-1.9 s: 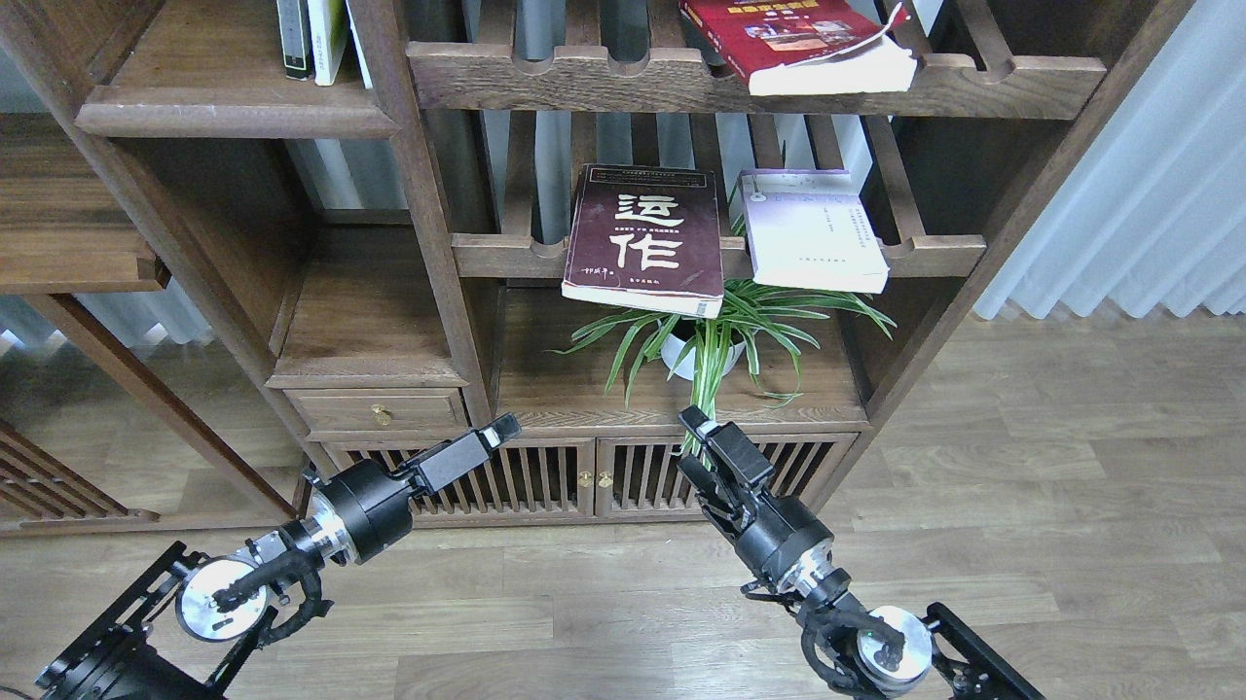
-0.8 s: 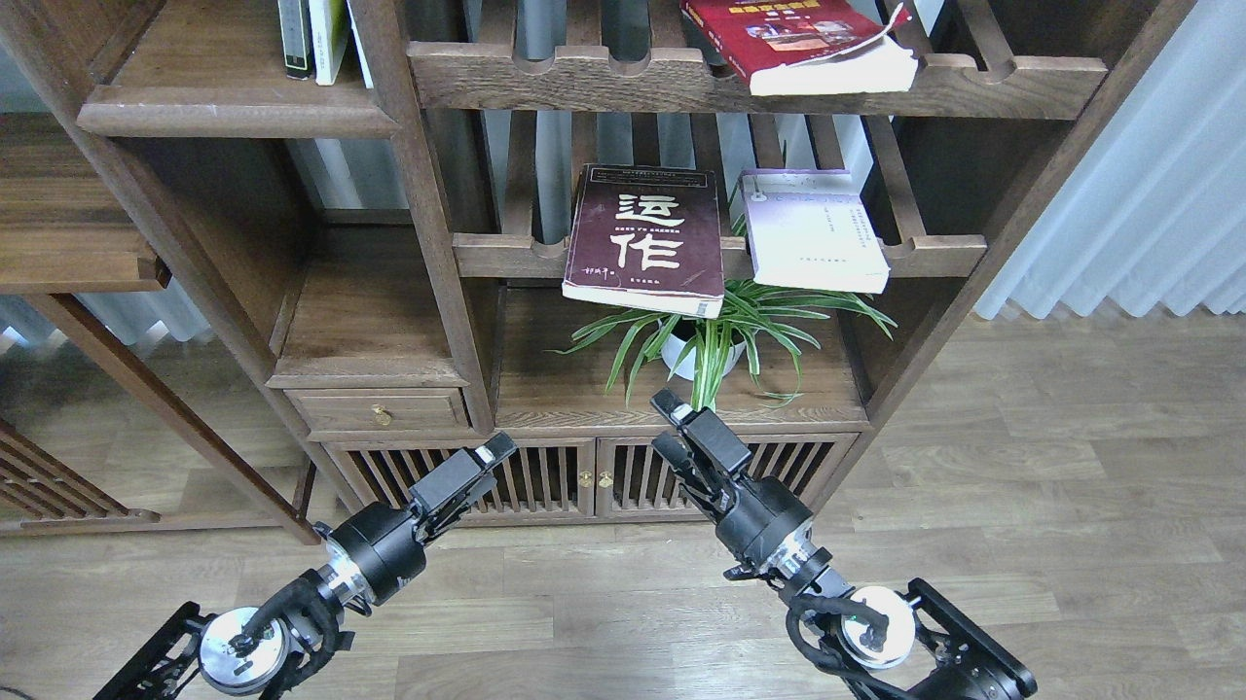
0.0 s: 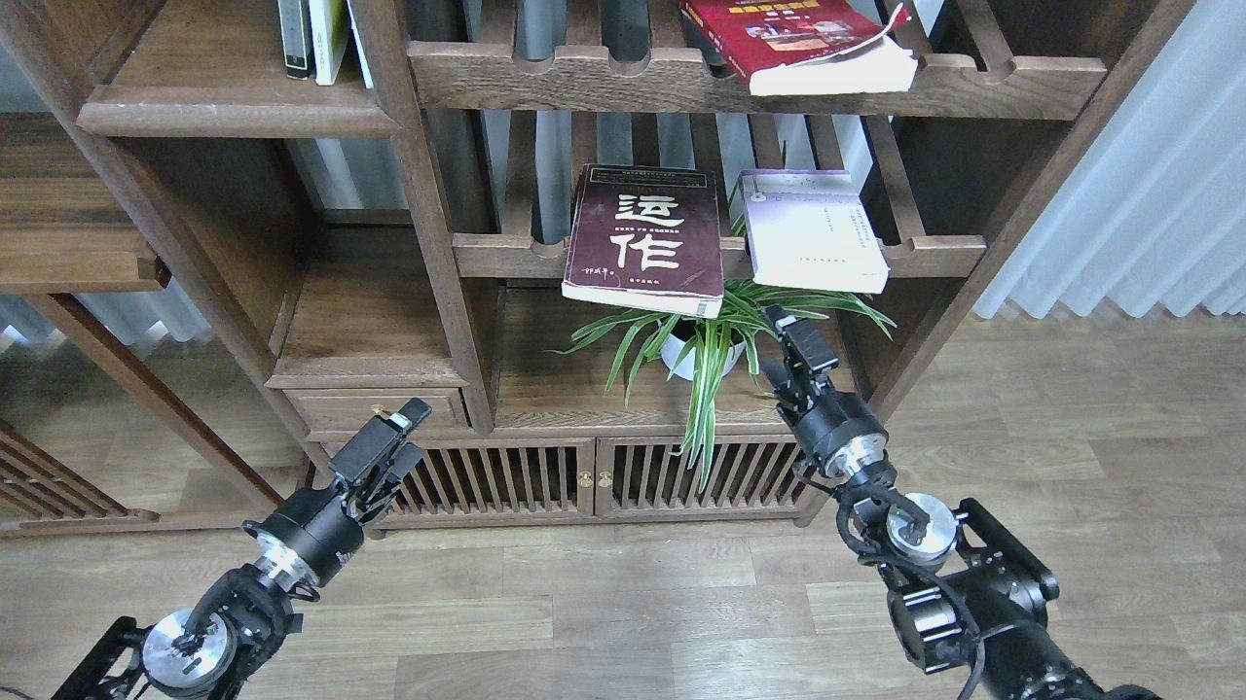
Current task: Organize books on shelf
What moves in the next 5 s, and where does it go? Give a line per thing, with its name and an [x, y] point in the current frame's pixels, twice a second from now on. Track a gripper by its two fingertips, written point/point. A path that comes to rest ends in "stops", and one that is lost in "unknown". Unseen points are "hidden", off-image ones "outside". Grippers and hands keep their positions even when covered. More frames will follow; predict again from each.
white and lavender book: [812, 229] [812, 229] [812, 230] [850, 263] [888, 297] [917, 340] [746, 467] [637, 533] [619, 532] [605, 538] [600, 546]
robot's left gripper: [403, 398]/[469, 451] [394, 395]/[461, 446] [379, 388]/[448, 438] [377, 391]/[446, 440] [378, 395]/[447, 445] [393, 428]/[459, 479] [467, 467]/[523, 528] [475, 453]/[533, 511] [513, 472]/[566, 528] [554, 486]/[595, 529] [565, 495]/[581, 511]
robot's right gripper: [784, 329]/[717, 361] [847, 287]/[776, 298] [860, 278]/[815, 278] [839, 265]/[836, 264] [851, 276]/[847, 276] [951, 405]/[947, 405] [753, 521]/[749, 523] [696, 558]/[690, 561] [687, 557]/[681, 560] [661, 564]/[655, 568] [661, 566]/[654, 570]

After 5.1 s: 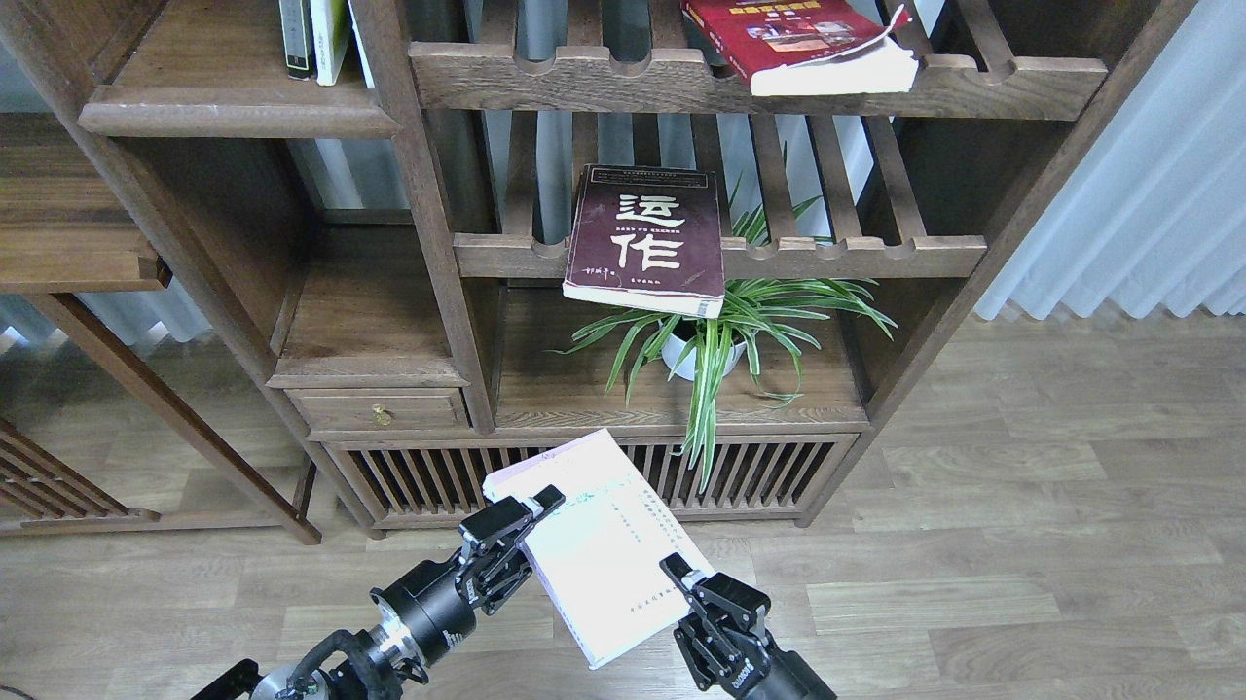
white and lavender book: [600, 546] [558, 505] [363, 312] [181, 127] [66, 32] [125, 11] [105, 5] hidden hidden hidden hidden
robot's left gripper: [567, 499]/[578, 510] [572, 502]/[575, 506] [407, 359]/[412, 362] [89, 6]/[97, 12] outside outside outside outside outside outside outside
robot's right gripper: [661, 567]/[654, 571] [687, 566]/[626, 606] [691, 583]/[630, 632] [698, 593]/[638, 640] [701, 592]/[641, 638] [695, 580]/[635, 625] [693, 532]/[632, 573] [690, 492]/[629, 534] [691, 469]/[629, 510] stops

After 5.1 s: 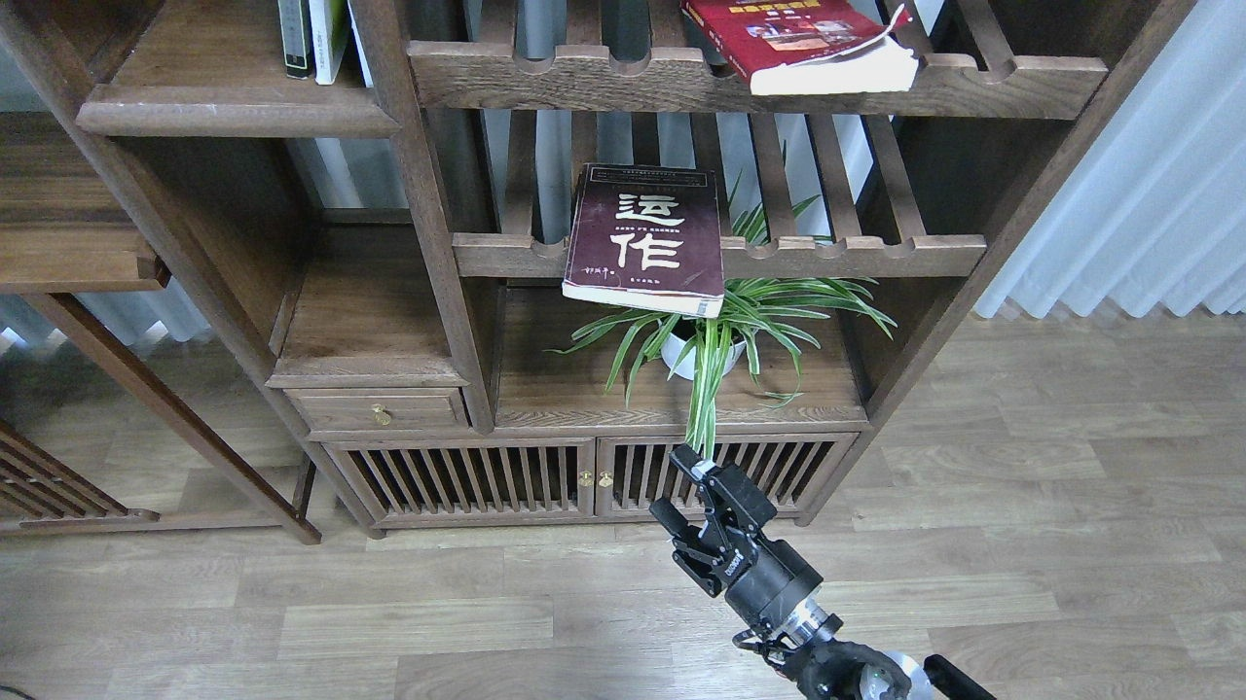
white and lavender book: hidden hidden hidden [191, 8] [199, 13] [232, 22] [249, 32] [251, 34] [257, 35] stops
robot's left gripper: outside outside outside outside outside outside outside outside outside outside [114, 62]/[227, 140]
robot's right gripper: [689, 460]/[628, 501] [692, 460]/[631, 501] [694, 458]/[632, 499] [694, 460]/[633, 500] [696, 462]/[634, 502] [697, 471]/[635, 511] [703, 477]/[642, 517] [711, 463]/[648, 501] [711, 462]/[649, 501] [742, 431]/[676, 461] [748, 368]/[680, 406]

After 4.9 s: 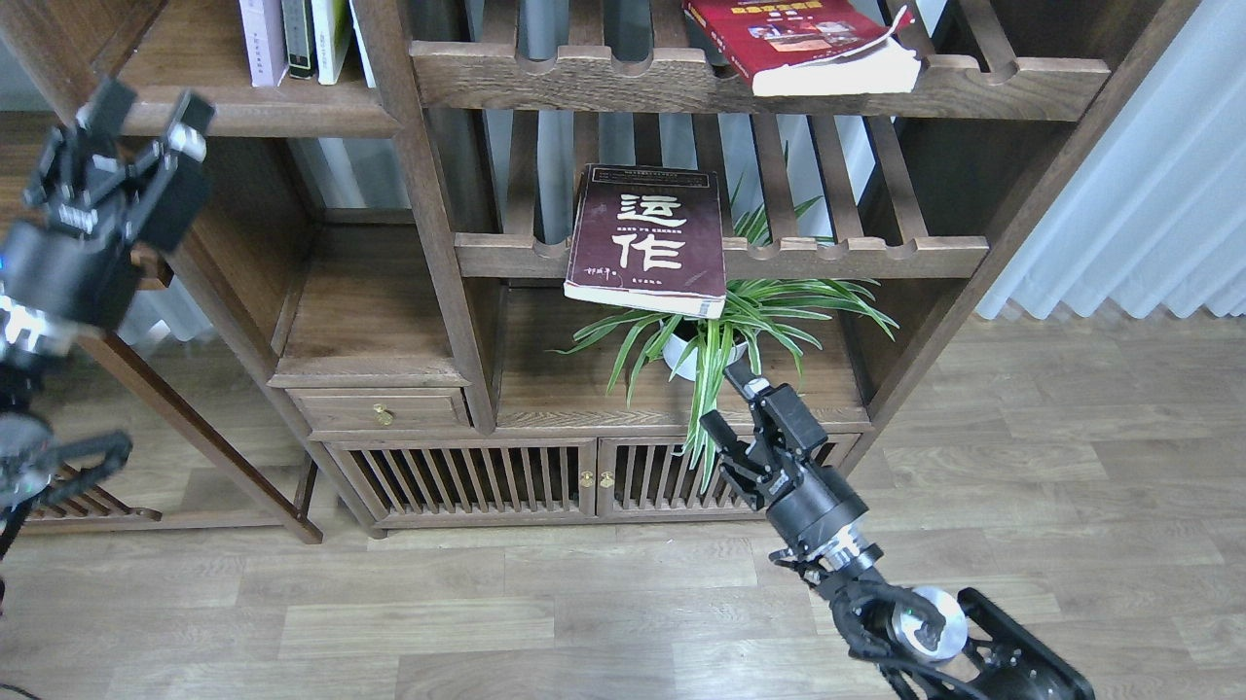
red book: [796, 35] [796, 35] [796, 35] [796, 35] [796, 35] [802, 35] [868, 164] [934, 328] [781, 496] [679, 532] [619, 559]
robot's left gripper: [111, 29]/[224, 110] outside/[100, 216] outside/[66, 233] outside/[46, 225] outside/[42, 225] outside/[31, 216] outside/[66, 246] [110, 284]/[218, 324] [395, 429]/[472, 472] [491, 499]/[560, 544] [488, 497]/[557, 540]
robot's right gripper: [744, 378]/[676, 414] [795, 214]/[717, 266] [788, 86]/[705, 146] [811, 42]/[728, 98] [820, 43]/[762, 75] [810, 51]/[806, 53] [893, 145]/[889, 147] [961, 414]/[957, 416] [825, 532]/[821, 535] [668, 540]/[664, 543] [637, 572]/[633, 575]

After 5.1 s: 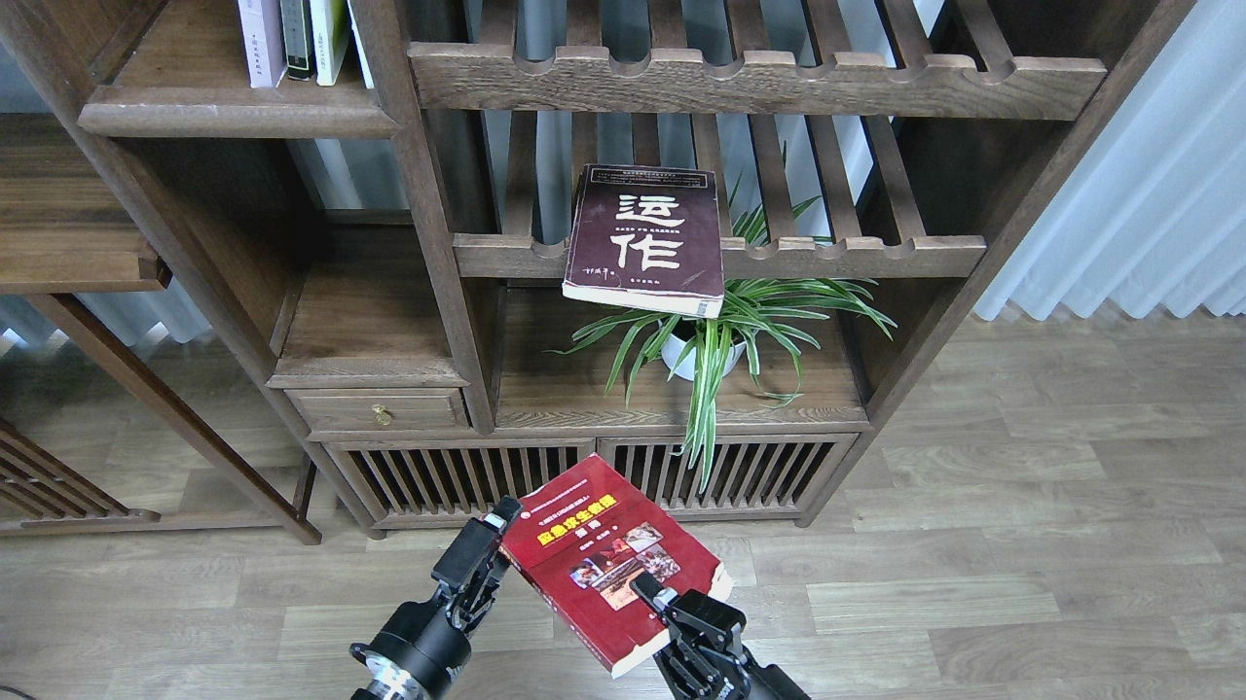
red book: [611, 562] [581, 551] [505, 491] [430, 432] [216, 279] [53, 85] [43, 16] hidden hidden hidden hidden
robot's left gripper: [489, 497]/[557, 539] [534, 525]/[553, 537] [552, 546]/[555, 548] [449, 430]/[451, 432] [50, 199]/[55, 201] outside outside outside outside outside outside
robot's right gripper: [633, 580]/[629, 584] [620, 595]/[616, 598] [628, 590]/[603, 611] [638, 596]/[581, 655] [645, 591]/[588, 650] [645, 591]/[588, 650] [641, 571]/[583, 630] [644, 536]/[585, 593] [644, 463]/[584, 517] [651, 423]/[592, 479] [669, 396]/[608, 447]

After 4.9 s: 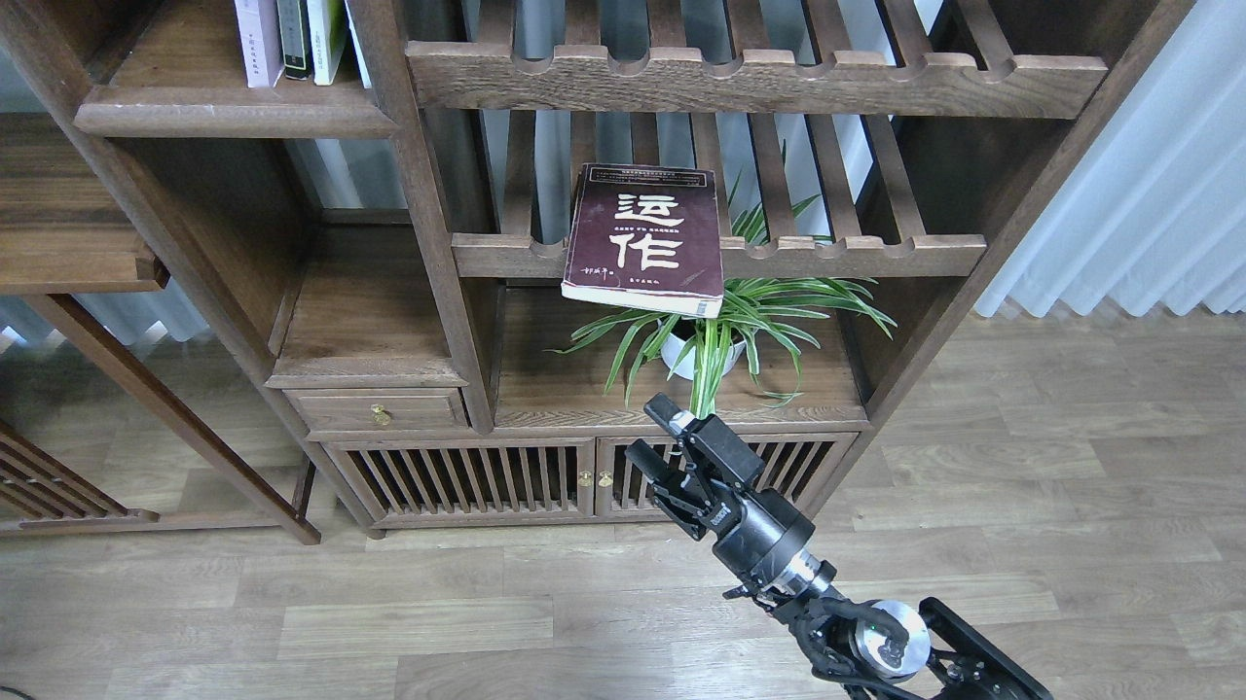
red book: hidden hidden hidden [139, 5] [187, 4] hidden [234, 39] stops
robot's left gripper: outside outside outside outside outside outside outside outside outside/[197, 27] [262, 185]/[359, 247] [179, 442]/[275, 473]
robot's right gripper: [663, 400]/[603, 452] [669, 387]/[608, 437] [675, 386]/[614, 433] [676, 384]/[614, 429] [683, 377]/[621, 422] [687, 373]/[624, 417] [698, 368]/[635, 410] [703, 357]/[639, 397] [687, 316]/[621, 360] [707, 330]/[640, 369] [713, 321]/[650, 356]

